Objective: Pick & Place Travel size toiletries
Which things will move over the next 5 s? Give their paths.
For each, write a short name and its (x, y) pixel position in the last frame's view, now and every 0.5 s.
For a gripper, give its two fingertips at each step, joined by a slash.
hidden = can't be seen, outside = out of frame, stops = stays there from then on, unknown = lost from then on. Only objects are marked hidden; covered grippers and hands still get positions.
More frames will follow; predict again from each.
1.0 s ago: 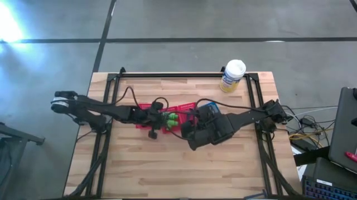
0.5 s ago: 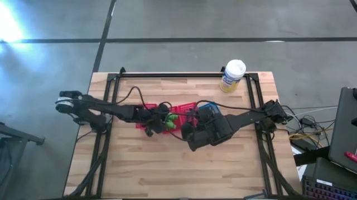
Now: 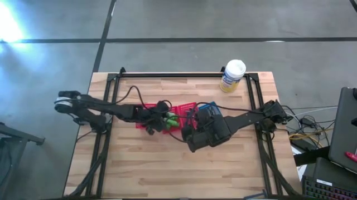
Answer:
robot's left gripper: (169, 116)/(167, 121) (162, 120)/(161, 127) (147, 126)/(145, 131) (144, 120)/(144, 125) (142, 117)/(140, 122) (134, 117)/(132, 123) (142, 115)/(141, 120) stops
robot's right gripper: (190, 125)/(200, 121) (177, 138)/(186, 131) (162, 131)/(167, 125) (181, 100)/(184, 95) (205, 79)/(207, 75) (223, 81)/(225, 79) (223, 92)/(223, 91) (224, 101)/(225, 100) (227, 109)/(229, 107) (227, 111)/(230, 107) (228, 103)/(233, 100)

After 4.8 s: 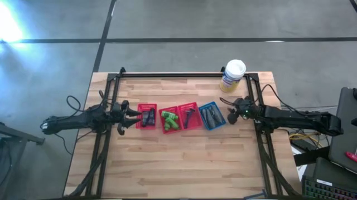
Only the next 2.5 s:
robot's right gripper: (227, 110)/(231, 106) (229, 100)/(233, 96) (227, 114)/(227, 108) (228, 124)/(227, 119) stops

